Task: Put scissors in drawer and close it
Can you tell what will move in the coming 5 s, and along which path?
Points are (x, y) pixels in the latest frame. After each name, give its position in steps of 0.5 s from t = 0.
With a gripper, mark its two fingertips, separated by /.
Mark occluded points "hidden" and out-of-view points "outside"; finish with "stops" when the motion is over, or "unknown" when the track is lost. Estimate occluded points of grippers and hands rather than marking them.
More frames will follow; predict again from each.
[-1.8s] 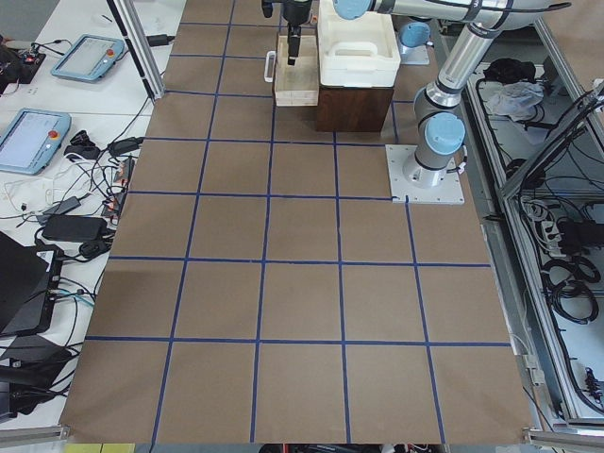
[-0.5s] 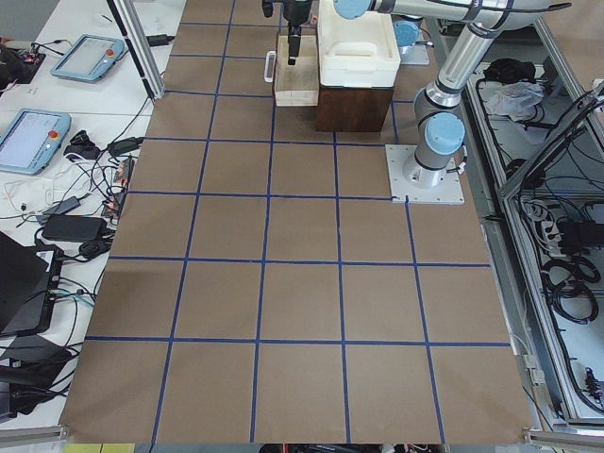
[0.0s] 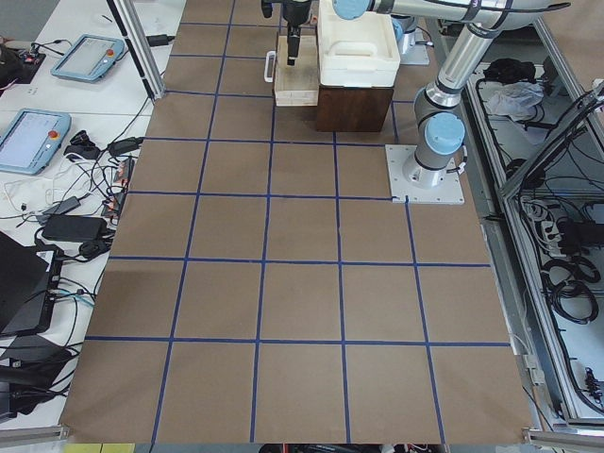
robot's right gripper: outside outside outside outside (321, 2)/(306, 1) (319, 2)/(308, 2) (316, 2)/(310, 2) outside outside outside outside

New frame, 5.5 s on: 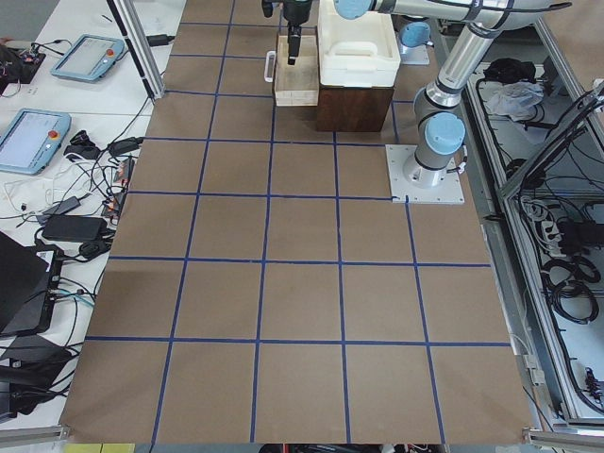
orange-handled scissors: hidden (280, 38) (287, 49) (293, 61) (296, 69) (296, 77) stops
robot's left gripper: (291, 65)/(290, 46) (291, 65)/(290, 46) (291, 65)/(290, 46) (291, 65)/(290, 46) (291, 66)/(290, 46) (291, 66)/(290, 47) (286, 66)/(285, 46) (286, 67)/(278, 47) (288, 67)/(275, 50) stops
robot's right gripper: outside (288, 31)/(280, 29) (293, 51)/(285, 50) (298, 57)/(290, 57) (302, 50)/(284, 49) (298, 11)/(276, 4) outside outside outside outside outside

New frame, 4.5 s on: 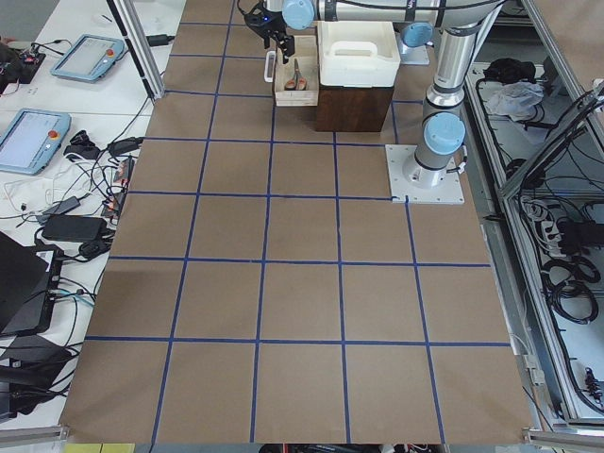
robot's left gripper: (285, 64)/(268, 50) (291, 61)/(272, 51) (293, 60)/(273, 52) (298, 56)/(277, 52) (306, 50)/(283, 53) (298, 61)/(276, 56) (279, 74)/(271, 61) (262, 70)/(262, 54) (261, 77)/(261, 60) (264, 80)/(264, 63) (267, 78)/(268, 61)

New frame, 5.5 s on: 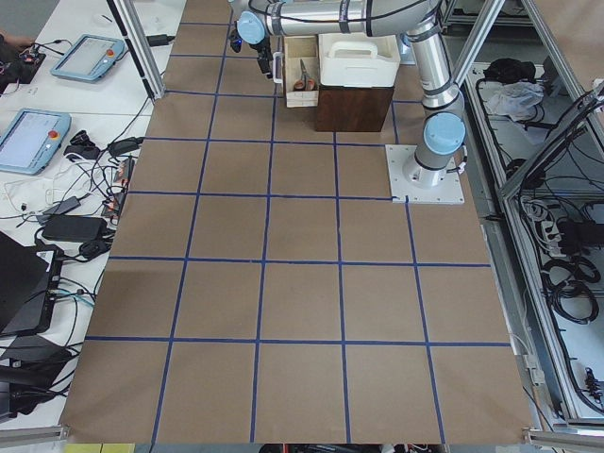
orange-handled scissors: (304, 78) (306, 78) (307, 78) (313, 78) (318, 78) hidden hidden hidden hidden hidden hidden
wooden drawer with white handle: (303, 71) (305, 71) (306, 71) (312, 71) (318, 71) (320, 71) (322, 71) stops
robot's left gripper: (272, 77)/(272, 61) (279, 75)/(279, 59) (284, 74)/(284, 58) (291, 73)/(291, 58) (298, 72)/(297, 57) (304, 71)/(303, 56) (303, 66)/(301, 51) (303, 70)/(301, 56) (306, 75)/(305, 61) (310, 74)/(309, 59) (305, 69)/(304, 53)

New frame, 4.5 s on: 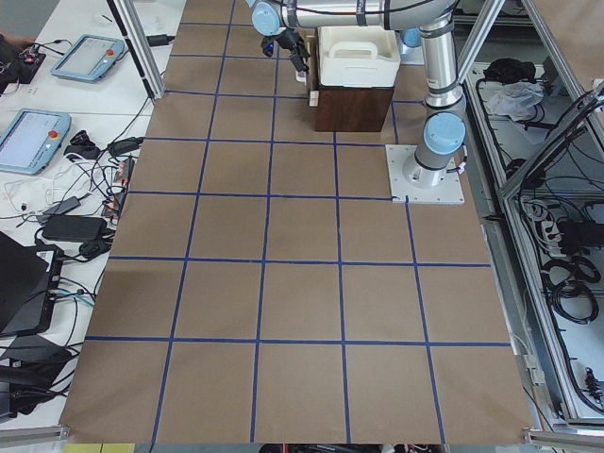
robot's left gripper: (310, 74)/(309, 59) (305, 68)/(303, 53) (298, 73)/(298, 58) (296, 81)/(297, 66) (295, 87)/(297, 71) (297, 86)/(299, 70) (300, 85)/(301, 69) (304, 85)/(305, 69) (311, 86)/(312, 70) (319, 87)/(319, 71) (305, 81)/(305, 65)

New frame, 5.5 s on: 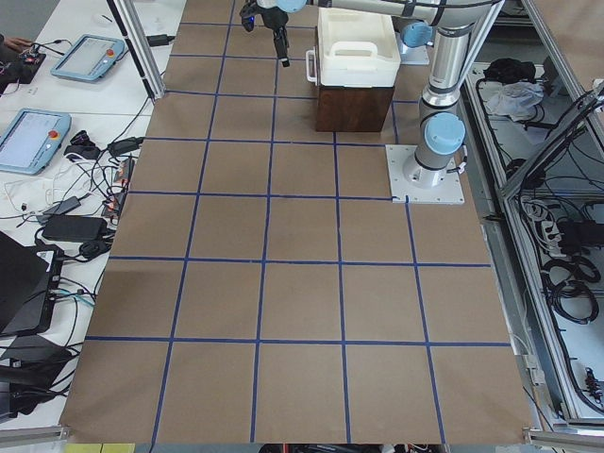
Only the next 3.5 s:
robot's left gripper: (287, 66)/(287, 49) (294, 56)/(293, 39) (299, 57)/(296, 39) (294, 62)/(291, 43) (287, 64)/(284, 45) (291, 64)/(288, 45) (295, 66)/(292, 46) (299, 67)/(296, 47)

